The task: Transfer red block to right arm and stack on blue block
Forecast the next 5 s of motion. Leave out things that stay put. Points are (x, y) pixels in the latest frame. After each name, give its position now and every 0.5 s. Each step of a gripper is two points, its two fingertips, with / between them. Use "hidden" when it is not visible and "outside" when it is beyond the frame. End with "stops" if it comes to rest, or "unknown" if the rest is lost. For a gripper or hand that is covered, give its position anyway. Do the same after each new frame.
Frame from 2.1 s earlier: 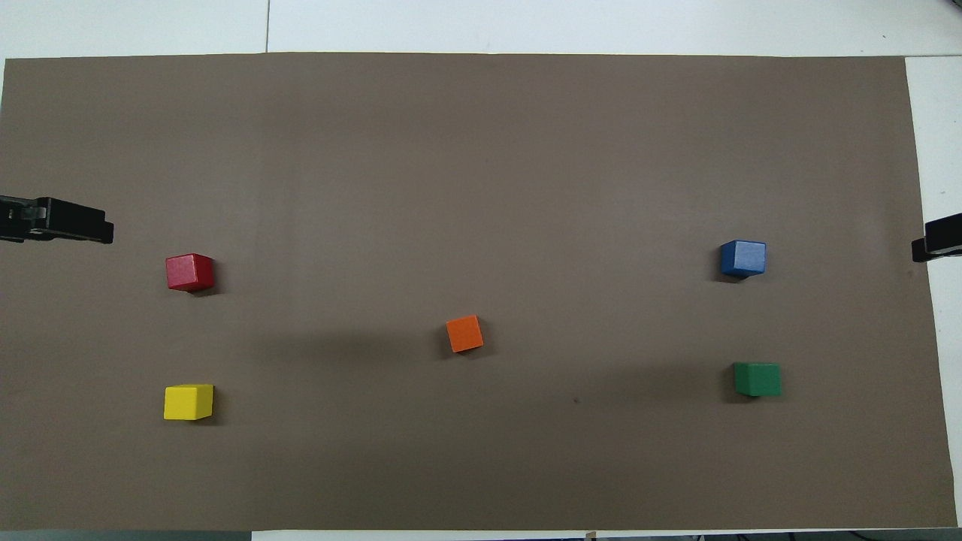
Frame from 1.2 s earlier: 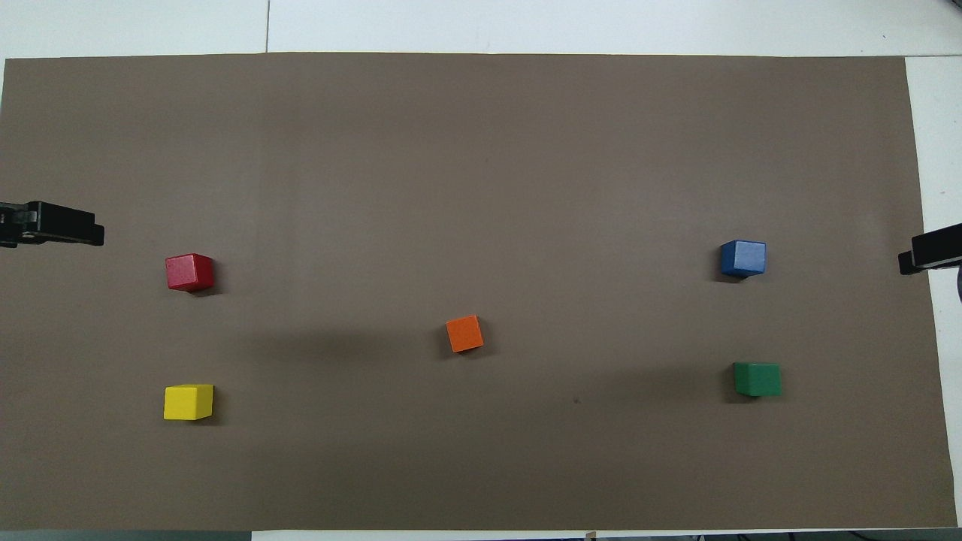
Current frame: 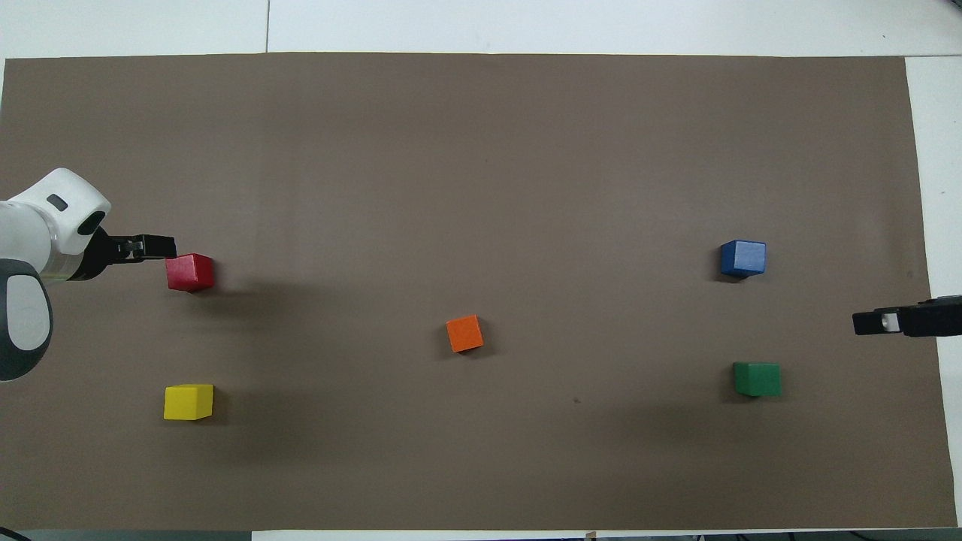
red block: (189, 272) (189, 272) (189, 272) (189, 272) (190, 272) (190, 270) (187, 247) (229, 212) (309, 212) (372, 230) (392, 240)
robot's left gripper: (169, 248)/(109, 255) (186, 250)/(130, 263) (196, 262)/(141, 275) (200, 268)/(145, 281) (205, 262)/(154, 273) (198, 263)/(168, 270) (188, 233)/(158, 247) (224, 186)/(205, 220) (302, 185)/(297, 230) (364, 205)/(360, 255) (379, 213)/(375, 265)
robot's right gripper: (877, 317)/(855, 322) (811, 330)/(820, 340) (741, 310)/(776, 318) (670, 313)/(715, 317) (591, 317)/(643, 316) (549, 317)/(606, 314) (539, 315)/(595, 312) (515, 314)/(566, 311) (480, 311)/(525, 313) (453, 298)/(493, 301) (433, 276)/(478, 273)

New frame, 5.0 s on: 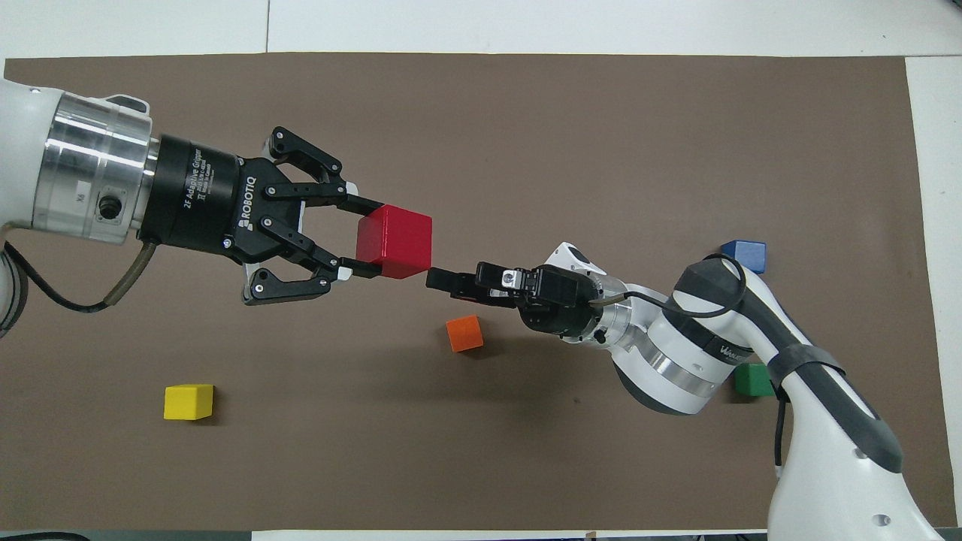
red block: (394, 240) (400, 246) (416, 246) (423, 246) (420, 242) (416, 237) (430, 223) (498, 211) (594, 230) (675, 250) (749, 265)
robot's left gripper: (379, 213)/(375, 266) (385, 218)/(380, 272) (400, 218)/(397, 272) (412, 219)/(408, 273) (404, 212)/(402, 266) (401, 195)/(396, 289) (400, 193)/(395, 290) (370, 190)/(366, 281) (313, 180)/(284, 260) (213, 193)/(153, 234) (138, 217)/(68, 227)
robot's right gripper: (432, 276)/(478, 272) (429, 255)/(481, 251) (400, 246)/(450, 242) (397, 236)/(437, 232) (398, 226)/(426, 220) (394, 222)/(421, 215) (405, 211)/(430, 202) (475, 196)/(495, 184) (577, 217)/(584, 210) (673, 237)/(664, 238) (752, 249)/(729, 256)

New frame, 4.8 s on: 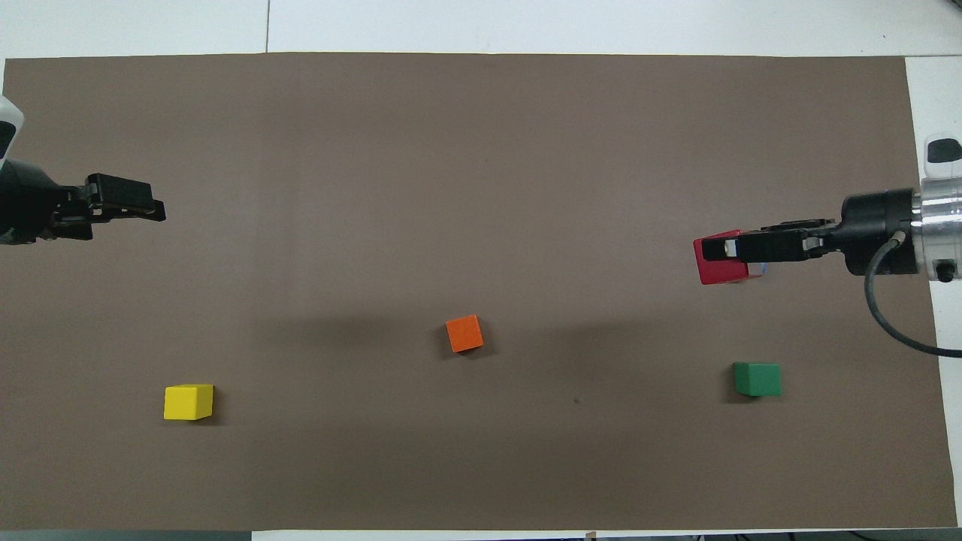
red block: (721, 257) (803, 279) (815, 266) (783, 247) (766, 248) (756, 253) stops
robot's left gripper: (154, 211)/(85, 228) (134, 217)/(63, 227) (124, 220)/(49, 227) (124, 212)/(48, 223) (125, 214)/(50, 223) (134, 215)/(59, 223) (135, 215)/(59, 223) (137, 232)/(62, 240) (124, 253)/(43, 258) (114, 255)/(30, 260) (116, 255)/(32, 260)
robot's right gripper: (727, 244)/(708, 249) (811, 265)/(777, 271) (832, 247)/(790, 252) (800, 227)/(760, 231) (784, 234)/(748, 237) (771, 241)/(737, 243) (771, 243)/(737, 245) (775, 243)/(741, 245) (774, 243)/(740, 243) (786, 244)/(730, 244) (815, 229)/(753, 229)

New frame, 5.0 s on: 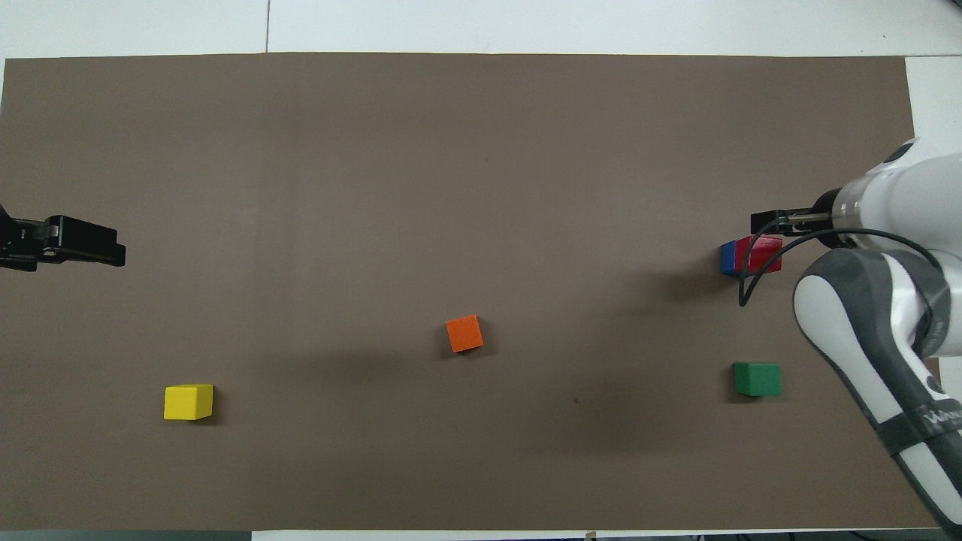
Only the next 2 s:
robot's right gripper: (821, 225)/(759, 226) (916, 212)/(837, 215) outside/(885, 241) outside/(889, 253) outside/(882, 255)

